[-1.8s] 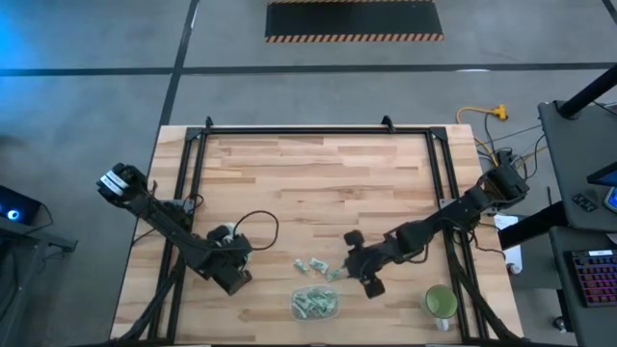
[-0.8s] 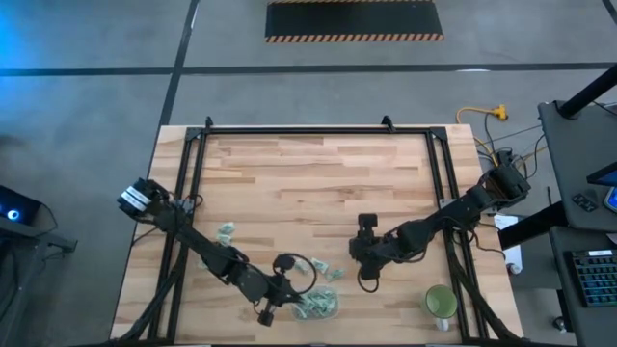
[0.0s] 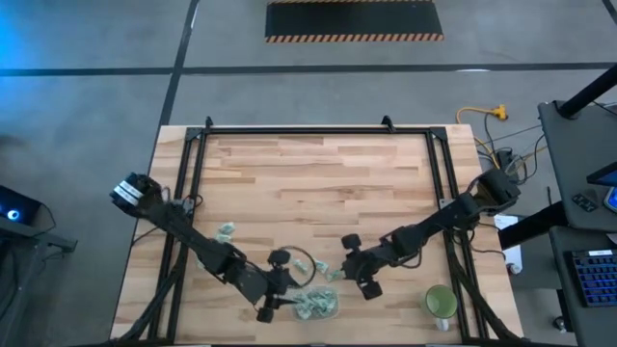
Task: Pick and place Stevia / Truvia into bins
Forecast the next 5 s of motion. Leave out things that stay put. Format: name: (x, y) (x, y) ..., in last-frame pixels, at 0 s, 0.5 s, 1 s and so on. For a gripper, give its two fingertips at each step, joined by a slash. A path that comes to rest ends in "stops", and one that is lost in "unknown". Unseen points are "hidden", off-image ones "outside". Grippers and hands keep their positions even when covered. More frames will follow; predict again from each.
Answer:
green sweetener packet: (335, 275) (335, 274) (335, 274) (340, 246) (330, 283) (327, 305) stops
robot's left gripper: (301, 288)/(298, 301) (290, 276)/(289, 289) (290, 276)/(289, 289) (284, 273)/(283, 285) (271, 254)/(273, 265) (270, 253)/(273, 264) (269, 254)/(272, 265) (271, 255)/(274, 266) (246, 243)/(252, 253) (227, 227)/(233, 235) (223, 225)/(229, 233)
robot's right gripper: (343, 277)/(341, 271) (341, 275)/(339, 270) (339, 272)/(337, 268) (345, 247)/(345, 247) (332, 283)/(332, 283) (329, 304)/(329, 304) (327, 309)/(326, 308) (329, 313)/(323, 304) (336, 280)/(333, 270) (353, 267)/(351, 258) (354, 266)/(352, 258)

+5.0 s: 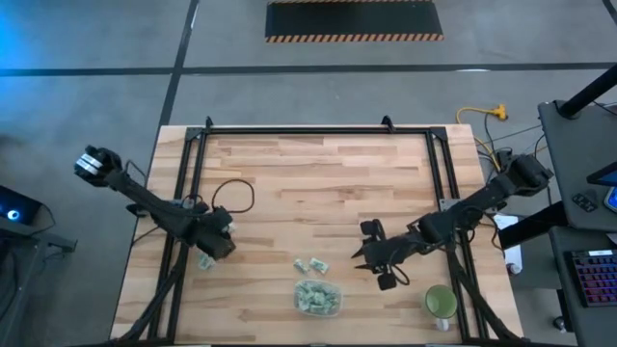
green sweetener packet: (227, 228) (231, 229) (247, 238) (295, 276) (309, 290) (314, 298) stops
robot's left gripper: (223, 225)/(229, 233) (227, 228)/(231, 233) (246, 238)/(246, 239) (294, 270)/(294, 271) (312, 301)/(312, 301) (312, 290)/(309, 300) (292, 261)/(292, 272) stops
robot's right gripper: (354, 266)/(352, 258) (354, 266)/(352, 259) (353, 266)/(352, 259) (354, 266)/(352, 259) (354, 265)/(352, 260) (353, 265)/(352, 260) (335, 263)/(334, 258) (323, 272)/(321, 265) (320, 273)/(318, 265) (326, 255)/(326, 254) (329, 255)/(329, 255)

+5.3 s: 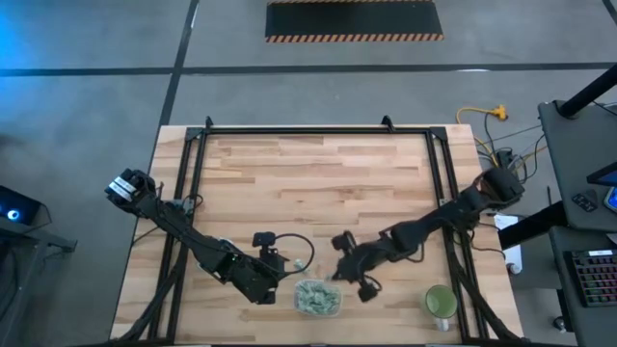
green sweetener packet: (331, 280) (328, 285) (324, 291) (322, 296) stops
green sweetener packet: (224, 244) hidden hidden hidden hidden hidden hidden (269, 263) (288, 282) (310, 304) (316, 302)
robot's left gripper: (289, 260)/(289, 271) (289, 260)/(290, 271) (281, 260)/(282, 271) (238, 244)/(243, 252) (225, 242)/(229, 250) (225, 240)/(229, 248) (227, 245)/(227, 245) (249, 254)/(249, 254) (287, 285)/(287, 285) (310, 305)/(310, 305) (314, 297)/(312, 302)
robot's right gripper: (332, 279)/(332, 279) (336, 299)/(336, 299) (337, 293)/(332, 284) (343, 272)/(341, 264) stops

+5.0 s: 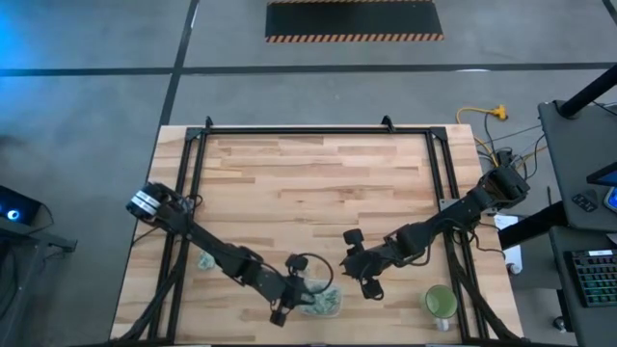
green sweetener packet: (301, 266) (301, 266) (301, 266) (301, 266) (301, 266) (301, 266) (301, 266) (301, 265) (299, 255) (314, 291) (313, 295)
robot's left gripper: (314, 297)/(312, 302) (290, 265)/(290, 274) (268, 256)/(269, 265) (261, 248)/(262, 256) (260, 247)/(261, 256) (260, 247)/(261, 256) (260, 247)/(261, 256) (261, 248)/(262, 256) stops
robot's right gripper: (342, 272)/(341, 265) (336, 270)/(334, 265) (315, 255)/(313, 250) (301, 261)/(298, 256) (297, 263)/(295, 259) (298, 264)/(297, 260) (301, 264)/(299, 261) (300, 261)/(300, 261) (297, 254)/(297, 254) (315, 288)/(315, 288) (312, 297)/(310, 295)

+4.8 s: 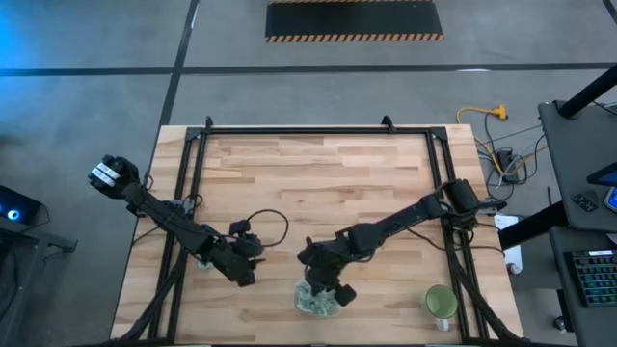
green sweetener packet: (206, 257) (206, 257) (206, 257) (206, 257) hidden hidden hidden (296, 290) (302, 297) (308, 302) (309, 302)
robot's left gripper: (264, 249)/(265, 258) (264, 250)/(265, 258) (236, 247)/(239, 254) (214, 245)/(219, 252) (220, 250)/(225, 257) (218, 252)/(222, 258) (232, 260)/(232, 261) (281, 280)/(281, 281) (302, 296)/(302, 297) (306, 302)/(306, 303) (307, 284)/(304, 296)
robot's right gripper: (314, 295)/(314, 295) (318, 294)/(313, 287) (326, 267)/(323, 259) (333, 264)/(331, 259) (331, 264)/(330, 260) (331, 264)/(329, 260) (330, 264)/(328, 260) (327, 258)/(326, 254) (339, 245)/(338, 242) (340, 238)/(340, 235) (339, 238)/(339, 234)

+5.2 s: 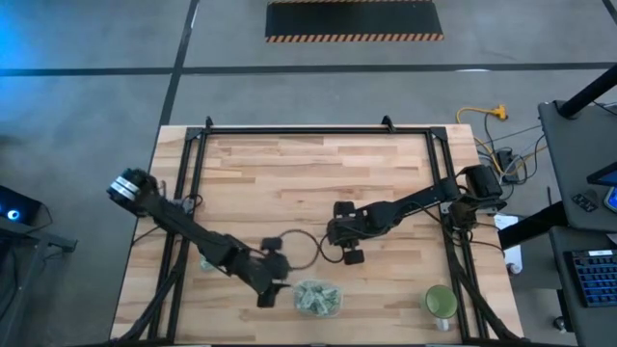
green sweetener packet: (208, 264) hidden hidden hidden hidden (255, 247) (270, 243) (271, 244) (272, 245) (275, 245) (299, 268)
robot's left gripper: (293, 272)/(292, 285) (236, 251)/(240, 262) (210, 262)/(214, 273) (202, 255)/(206, 266) (216, 257)/(220, 267) (239, 248)/(243, 258) (267, 238)/(270, 248) (259, 241)/(262, 251) (260, 244)/(261, 249) (269, 250)/(269, 251) (298, 268)/(298, 269)

